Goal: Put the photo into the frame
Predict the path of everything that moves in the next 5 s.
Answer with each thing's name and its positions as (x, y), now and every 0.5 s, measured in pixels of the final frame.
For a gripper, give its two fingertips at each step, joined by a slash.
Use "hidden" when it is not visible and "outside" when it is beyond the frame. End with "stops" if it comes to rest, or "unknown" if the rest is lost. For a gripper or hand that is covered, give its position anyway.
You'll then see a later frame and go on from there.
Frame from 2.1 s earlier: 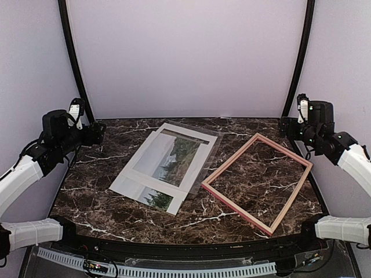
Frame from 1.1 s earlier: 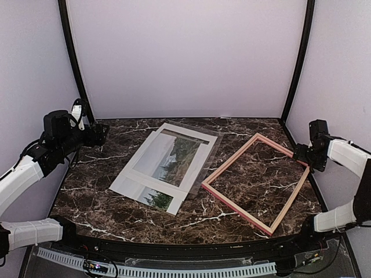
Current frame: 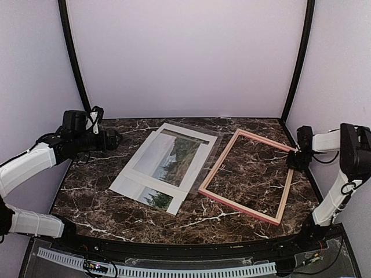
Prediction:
wooden picture frame: (253, 172) (242, 171) (235, 172) (235, 173) (235, 173) (235, 173) (240, 172) (244, 172) stops
clear plastic sheet: (177, 155) (170, 155) (163, 156) stops
white mat border: (172, 156) (165, 158) (157, 159) stops
landscape photo: (160, 169) (155, 170) (151, 171) stops
brown backing board: (166, 168) (161, 170) (157, 171) stops
robot's left gripper: (104, 138)/(123, 138) (110, 144)/(129, 143) (111, 151)/(130, 150) (113, 157)/(133, 156) (115, 157)/(134, 156) (116, 157)/(135, 154) (117, 156)/(136, 153) (117, 160)/(135, 156) (121, 158)/(136, 155) (124, 161)/(139, 157) (125, 163)/(140, 159)
robot's right gripper: (289, 166)/(293, 168) (270, 156)/(274, 156) (264, 155)/(268, 155) (250, 145)/(264, 144) (180, 167)/(193, 163) (176, 175)/(189, 173) (186, 172)/(200, 170) (187, 168)/(200, 168) (186, 166)/(198, 168) (185, 165)/(197, 169) (185, 166)/(194, 170)

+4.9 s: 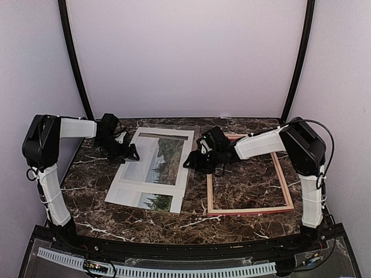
clear plastic sheet: (163, 156) (163, 156) (163, 156) (163, 155) (163, 155) (164, 154) (166, 151) (173, 152) (179, 146) (184, 143) (184, 142)
robot's left gripper: (125, 163)/(139, 159) (126, 163)/(139, 160) (126, 163)/(139, 160) (126, 163)/(139, 160) (126, 163)/(139, 160) (128, 164)/(141, 161) (128, 158)/(142, 154) (139, 148)/(150, 141) (146, 144)/(152, 135) (153, 150)/(156, 138) (158, 150)/(158, 137)
robot's right gripper: (184, 166)/(195, 170) (186, 166)/(194, 170) (187, 167)/(193, 170) (187, 165)/(192, 167) (186, 163)/(191, 166) (185, 161)/(189, 163) (190, 156)/(191, 156) (199, 137)/(199, 137) (201, 124)/(201, 124) (206, 126)/(206, 126) (206, 127)/(206, 127)

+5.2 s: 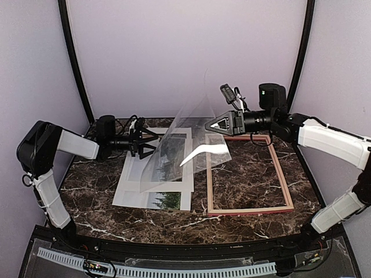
clear plastic sheet: (184, 141) (184, 141) (184, 142) (182, 145) (180, 146) (181, 146) (183, 146) (184, 146) (182, 149) (166, 147) (161, 138)
robot's left gripper: (158, 150)/(158, 137) (160, 153)/(159, 139) (162, 155)/(161, 140) (162, 150)/(159, 135) (159, 145)/(158, 134) (156, 143)/(157, 135) (156, 143)/(157, 138) (156, 142)/(156, 141) (155, 142)/(155, 142) (146, 122)/(146, 121) (138, 112)/(138, 112)
robot's right gripper: (206, 127)/(206, 127) (206, 124)/(206, 124) (205, 120)/(205, 120) (207, 136)/(207, 136) (219, 150)/(219, 150) (220, 159)/(220, 159) (220, 157)/(220, 157) (219, 156)/(219, 156) (218, 156)/(222, 160) (253, 152)/(265, 156) (273, 164)/(285, 165)

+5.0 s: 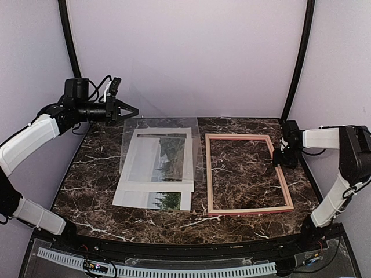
wooden picture frame: (244, 172) (240, 167) (226, 172) (220, 175) stops
clear plastic sheet: (161, 137) (157, 134) (160, 129) (181, 136) (212, 148) (222, 159) (220, 168) stops
white mat border: (160, 159) (160, 159) (150, 160) (145, 161) stops
landscape photo: (156, 171) (156, 171) (146, 173) (142, 174) stops
brown backing board: (161, 171) (161, 171) (152, 173) (147, 174) stops
robot's left gripper: (138, 112)/(138, 112) (137, 108)/(137, 107) (138, 102)/(138, 102) (151, 105)/(151, 105) (193, 118)/(193, 118) (204, 153)/(204, 152) (194, 170)/(194, 169) (192, 170)/(193, 169) (193, 167)/(193, 167) (192, 167)/(192, 167) (190, 166)/(191, 166)
robot's right gripper: (273, 164)/(285, 166) (272, 169)/(276, 170) (260, 172)/(264, 172) (247, 172)/(256, 173) (268, 157)/(279, 160) (277, 156)/(288, 160) (269, 164)/(280, 167) (259, 166)/(272, 169) (255, 167)/(270, 170) stops

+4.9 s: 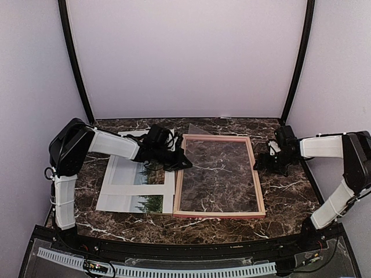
clear plastic sheet: (219, 170) (219, 170) (220, 169) (224, 165) (236, 154) (230, 162) (225, 165) (223, 166) stops
robot's left gripper: (190, 165)/(191, 165) (191, 167)/(191, 167) (194, 164)/(195, 164) (201, 154)/(201, 154) (219, 126)/(220, 126) (212, 151)/(212, 151) (203, 158)/(204, 158) (202, 161)/(202, 160) (201, 162)/(202, 162) stops
robot's right gripper: (254, 168)/(268, 171) (253, 169)/(267, 172) (250, 172)/(263, 174) (254, 161)/(268, 165) (275, 142)/(289, 148) (275, 144)/(289, 149) (270, 152)/(284, 158) (269, 153)/(283, 159) (268, 155)/(283, 161) stops

